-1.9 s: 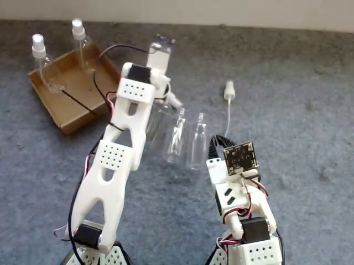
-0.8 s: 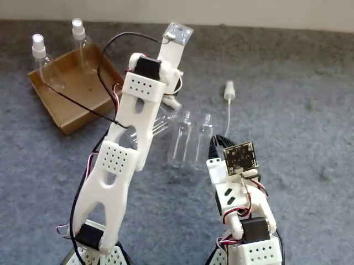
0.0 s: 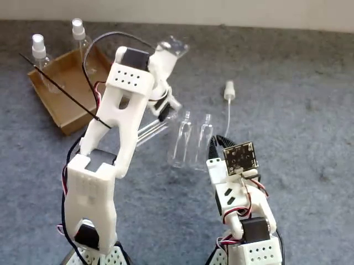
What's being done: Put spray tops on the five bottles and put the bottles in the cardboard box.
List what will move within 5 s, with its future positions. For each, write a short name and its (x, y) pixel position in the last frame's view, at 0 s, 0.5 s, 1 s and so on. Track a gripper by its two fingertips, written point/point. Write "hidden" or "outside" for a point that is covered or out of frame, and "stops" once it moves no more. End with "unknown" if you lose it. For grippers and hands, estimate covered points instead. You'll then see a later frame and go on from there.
clear plastic bottle: (149, 131) (148, 132) (155, 138) (156, 139) (157, 140) (159, 141) (155, 137) (151, 131) (147, 115) (142, 136) (139, 145)
left gripper: (140, 112)/(162, 121) (136, 125)/(163, 141) (136, 145)/(165, 164) (138, 141)/(168, 158) (141, 137)/(170, 153) (143, 134)/(173, 148) (143, 132)/(167, 143) (142, 126)/(163, 135) (140, 106)/(163, 118) (130, 123)/(163, 136) (125, 134)/(162, 148)

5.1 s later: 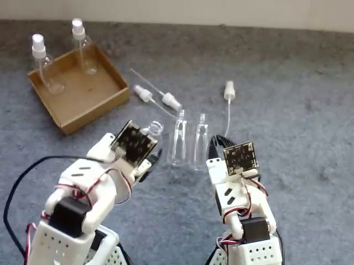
white spray top with tube: (229, 106) (229, 106) (229, 106) (229, 106) (229, 106) (229, 106) (229, 106) (231, 105) (242, 99) (259, 86) (270, 108)
left gripper: (125, 135)/(162, 149) (122, 136)/(158, 146) (122, 134)/(156, 142) (121, 132)/(154, 139) (122, 132)/(156, 139) (125, 133)/(159, 140) stops
right gripper: (213, 136)/(217, 135) (213, 136)/(217, 135) (225, 126)/(231, 125) (235, 114)/(242, 113) (231, 94)/(244, 94) (225, 85)/(244, 85) (223, 96)/(239, 95) (227, 94)/(237, 94) (238, 84)/(249, 84) (257, 64)/(270, 65) (266, 85)/(285, 87)

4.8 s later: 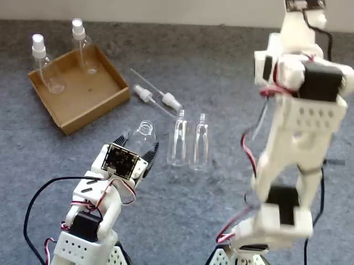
clear plastic bottle: (137, 145) (137, 145) (137, 145) (137, 145) (137, 145) (137, 145) (137, 145) (137, 145) (137, 145) (160, 159) (177, 171)
white spray top with tube: (269, 95) (272, 128) (262, 153) (251, 177) (243, 196) (242, 193) (242, 187) (242, 185) (243, 181) (244, 165) (248, 149)
left gripper: (126, 135)/(159, 141) (126, 135)/(159, 141) (126, 135)/(159, 141) (126, 135)/(159, 141) (126, 135)/(159, 141) (126, 135)/(159, 141) (126, 135)/(159, 141) (126, 135)/(159, 141) (126, 135)/(159, 141) (150, 146)/(182, 160) (168, 157)/(197, 175)
right gripper: (267, 69)/(284, 71) (264, 109)/(287, 112) (254, 136)/(273, 137) (243, 163)/(259, 162) (235, 185)/(248, 182) (235, 182)/(248, 180) (234, 178)/(247, 176) (234, 177)/(247, 174) (235, 171)/(248, 168) (235, 144)/(250, 143) (239, 125)/(258, 125)

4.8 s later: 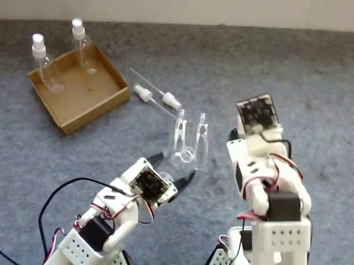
clear plastic bottle: (174, 167) (180, 176) (186, 185) stops
white spray top with tube: (245, 155) (253, 141) (260, 128) (245, 132) (239, 137) (235, 140) (235, 139) (236, 138) (235, 136) (235, 134) (233, 131)
left gripper: (165, 153)/(195, 171) (172, 162)/(201, 182) (179, 171)/(206, 193) stops
right gripper: (235, 129)/(252, 128) (246, 119)/(267, 121) (258, 110)/(282, 114) (241, 114)/(266, 117) (234, 120)/(258, 120) (230, 122)/(253, 122) (230, 120)/(253, 119) (230, 119)/(254, 118) (229, 117)/(252, 116) (229, 113)/(252, 113) (227, 110)/(249, 109)

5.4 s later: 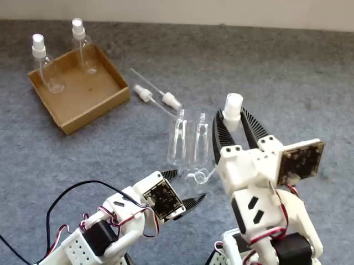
clear plastic bottle: (186, 185) (188, 187) (187, 186) (186, 185) (184, 180) (181, 173) (180, 170) (180, 170) (182, 170) (179, 165) (173, 155)
white spray top with tube: (227, 130) (224, 130) (223, 127) (221, 127) (215, 131) (205, 137) (197, 146) (193, 154) (196, 155) (197, 148) (192, 138)
left gripper: (179, 171)/(206, 193) (180, 172)/(207, 194) (180, 171)/(207, 194) (179, 169)/(206, 192) (176, 164)/(204, 186) (172, 158)/(201, 179) (171, 155)/(200, 176) (171, 155)/(200, 176) (174, 155)/(202, 177) (168, 151)/(197, 171) (163, 145)/(194, 162)
right gripper: (219, 109)/(241, 107) (216, 108)/(238, 106) (216, 106)/(237, 104) (213, 105)/(234, 104) (207, 110)/(227, 108) (198, 119)/(218, 116) (190, 131)/(210, 127) (186, 142)/(206, 138) (187, 149)/(211, 138) (200, 153)/(224, 141) (204, 153)/(227, 141)

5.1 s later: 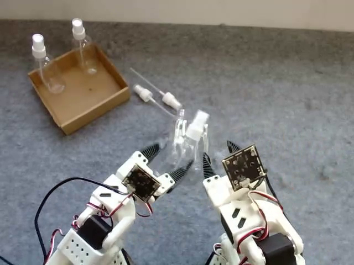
clear plastic bottle: (172, 153) (155, 136) (156, 134) (157, 131) (157, 129) (161, 134) (155, 120) (149, 106) (149, 93) (172, 98) (189, 108)
white spray top with tube: (191, 136) (169, 113) (167, 111) (165, 110) (163, 109) (171, 112) (166, 95) (160, 79) (160, 64) (185, 72) (204, 86)
left gripper: (162, 144)/(194, 160) (142, 125)/(179, 133) (140, 121)/(180, 129) (139, 118)/(182, 126) (138, 115)/(183, 122) (145, 117)/(189, 126) (138, 106)/(182, 113) (131, 95)/(176, 100) (131, 84)/(176, 87) (157, 86)/(197, 93) (176, 94)/(213, 107)
right gripper: (204, 152)/(227, 140) (204, 153)/(239, 144) (207, 153)/(246, 146) (210, 154)/(252, 149) (213, 155)/(259, 152) (215, 134)/(221, 132) (198, 136)/(203, 134) (181, 138)/(186, 136) (168, 140)/(172, 137) (169, 140)/(174, 137) (172, 139)/(176, 136)

